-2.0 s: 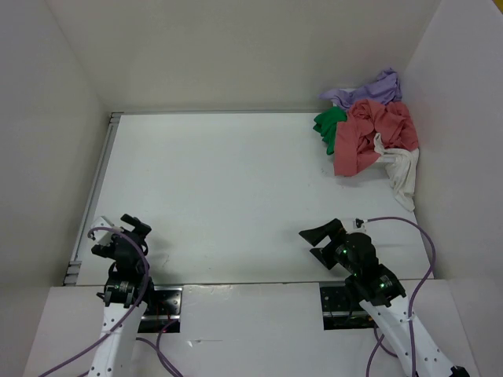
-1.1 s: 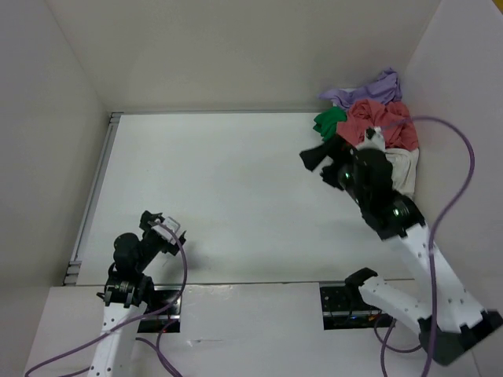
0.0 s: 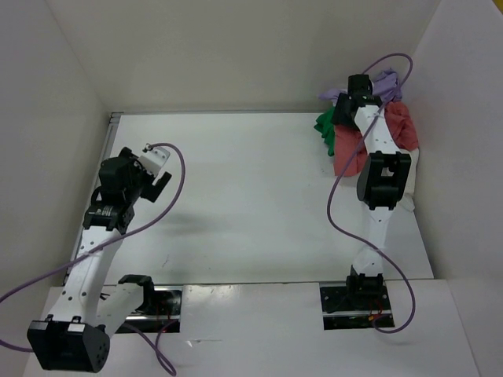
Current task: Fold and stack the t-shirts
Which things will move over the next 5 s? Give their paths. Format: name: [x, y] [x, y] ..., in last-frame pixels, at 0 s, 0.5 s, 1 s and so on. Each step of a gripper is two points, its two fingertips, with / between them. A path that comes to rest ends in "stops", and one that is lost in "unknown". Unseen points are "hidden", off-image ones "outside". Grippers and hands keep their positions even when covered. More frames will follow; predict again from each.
red t-shirt: [373, 134] [373, 135] [373, 135] [373, 135] [378, 126] [319, 134] [248, 222] [240, 234] [240, 234] [236, 228] [217, 201]
robot's left gripper: [132, 164]/[157, 180] [136, 171]/[161, 186] [136, 169]/[161, 184] [135, 169]/[160, 184] [133, 167]/[159, 181] [114, 159]/[145, 170] [99, 155]/[133, 164] [136, 160]/[161, 178] [179, 196]/[188, 220] [174, 220]/[174, 220] [172, 214]/[172, 214]
robot's right gripper: [338, 124]/[355, 129] [345, 122]/[356, 125] [343, 128]/[358, 133] [349, 131]/[349, 131] [349, 76]/[349, 76] [331, 13]/[331, 13] [224, 102]/[251, 94] [247, 204]/[273, 199] [268, 241]/[292, 246] [279, 239]/[279, 239] [236, 132]/[245, 133]

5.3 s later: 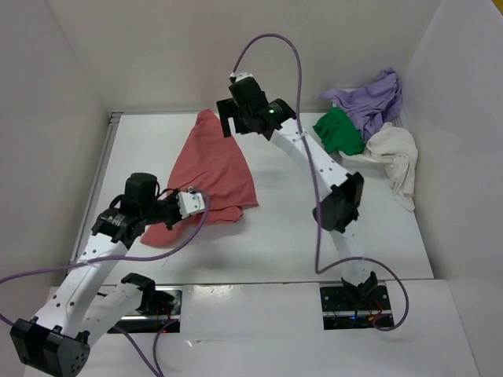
red t-shirt: [204, 182] [225, 200] [227, 203] [227, 203] [228, 203] [228, 202] [227, 201] [227, 201] [235, 193] [245, 193] [286, 196]
robot's left gripper: [196, 211]/[196, 211] [269, 178]/[272, 208] [167, 181]/[189, 198] [112, 181]/[144, 183] [114, 183]/[146, 184] [116, 183]/[147, 184] [118, 184]/[149, 186] [118, 184]/[149, 186] [133, 178]/[162, 186] [194, 181]/[206, 204] [194, 182]/[204, 204]
robot's right gripper: [229, 129]/[255, 123] [299, 161]/[327, 167] [233, 232]/[259, 229] [195, 238]/[212, 232] [197, 235]/[207, 232] [204, 244]/[216, 238] [216, 256]/[229, 250] [222, 251]/[222, 251] [247, 192]/[247, 192] [325, 197]/[325, 197] [384, 151]/[384, 151]

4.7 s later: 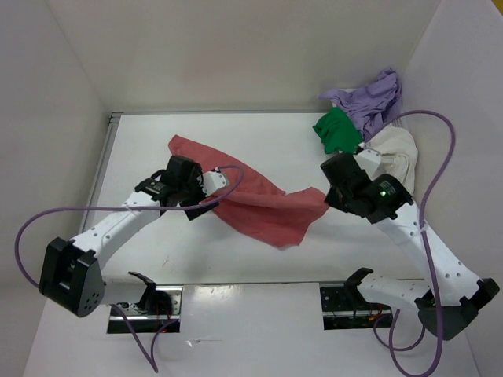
red t-shirt: [248, 194] [304, 196] [299, 198] [294, 200] [274, 182] [244, 147] [231, 146] [237, 165] [239, 167] [218, 188] [215, 188]
robot's left gripper: [192, 187]/[203, 209] [196, 176]/[207, 198] [220, 169]/[229, 190] [233, 198]/[237, 207] [236, 192]/[236, 192] [172, 104]/[172, 104] [160, 189]/[171, 208] [195, 140]/[207, 153] [202, 169]/[205, 173] [181, 203]/[182, 219] [200, 132]/[212, 143]
robot's right gripper: [335, 197]/[335, 197] [382, 150]/[382, 150] [360, 162]/[360, 162] [359, 167]/[359, 167] [356, 168]/[356, 168] [349, 91]/[349, 91] [299, 202]/[299, 202] [299, 204]/[299, 204] [301, 204]/[301, 204] [304, 197]/[304, 197] [301, 197]/[301, 197]

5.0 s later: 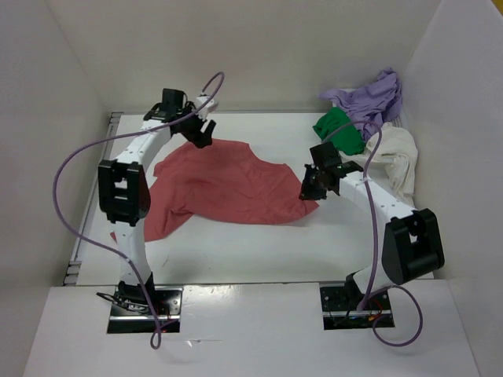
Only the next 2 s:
robot's left gripper: [201, 132]/[212, 143] [208, 138]/[221, 147] [207, 141]/[217, 148] [213, 147]/[214, 148] [212, 146]/[212, 146]

